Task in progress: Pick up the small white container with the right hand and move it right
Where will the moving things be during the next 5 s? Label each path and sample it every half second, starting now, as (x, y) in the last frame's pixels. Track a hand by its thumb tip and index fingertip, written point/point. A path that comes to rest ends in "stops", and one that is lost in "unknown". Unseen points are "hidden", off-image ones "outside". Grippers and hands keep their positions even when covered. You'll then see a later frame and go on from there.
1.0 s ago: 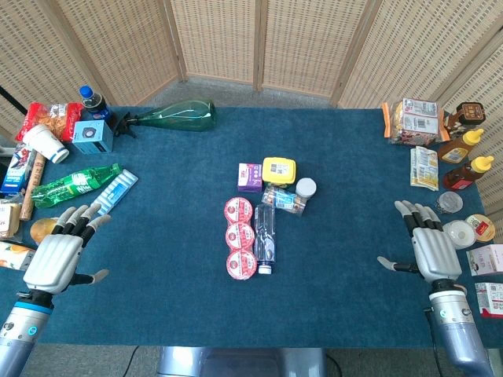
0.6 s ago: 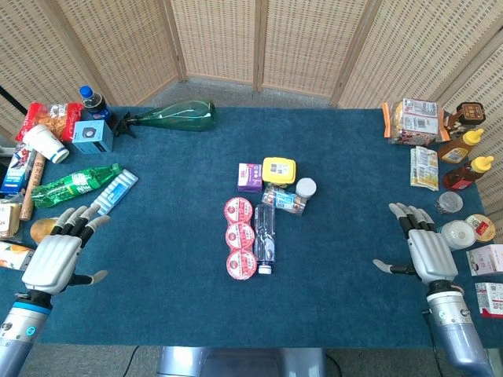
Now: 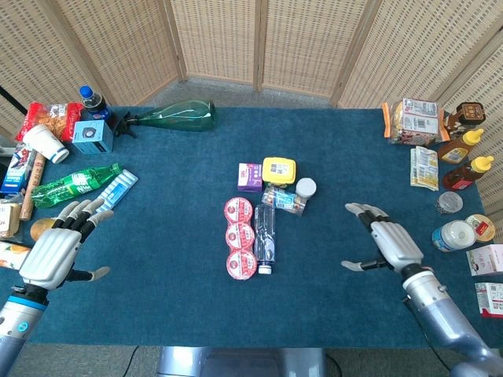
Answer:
small white container: (306, 188) (306, 188) (306, 188) (306, 188) (306, 188) (306, 188) (306, 188) (321, 182) stops
clear jar with blue label: (284, 200) (284, 200) (284, 200) (277, 202) (268, 203) stops
clear water bottle: (265, 237) (265, 237) (265, 237) (264, 242) (263, 251) stops
left robot hand: (108, 269)/(112, 213) (108, 270)/(112, 213) (105, 272)/(107, 214) (103, 273)/(106, 215) (105, 273)/(107, 215) (103, 273)/(104, 214) (102, 273)/(104, 214) (103, 274)/(104, 215) (104, 275)/(105, 217) (101, 278)/(102, 219) (98, 280)/(98, 221)
right robot hand: (343, 263)/(347, 206) (314, 260)/(312, 207) (301, 248)/(298, 199) (290, 253)/(285, 205) (279, 264)/(271, 215) (281, 255)/(275, 206) (274, 244)/(268, 198) (288, 227)/(286, 185) (302, 223)/(303, 177) (307, 210)/(308, 161) (311, 202)/(311, 155)

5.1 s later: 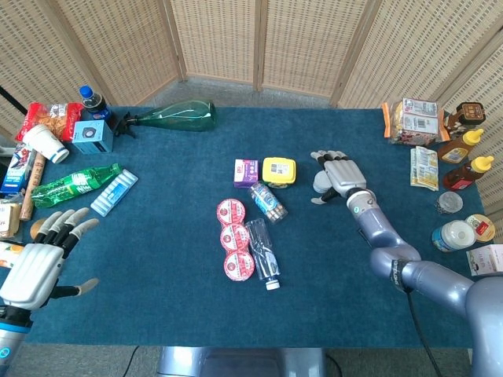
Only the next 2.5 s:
small white container: (323, 181) (323, 181) (326, 187) (331, 185) (336, 179) (341, 175)
right robot hand: (312, 200)/(312, 154) (317, 199)/(312, 153) (318, 196)/(316, 161) (324, 193)/(325, 170) (331, 189)/(332, 161) (336, 185)/(337, 156)

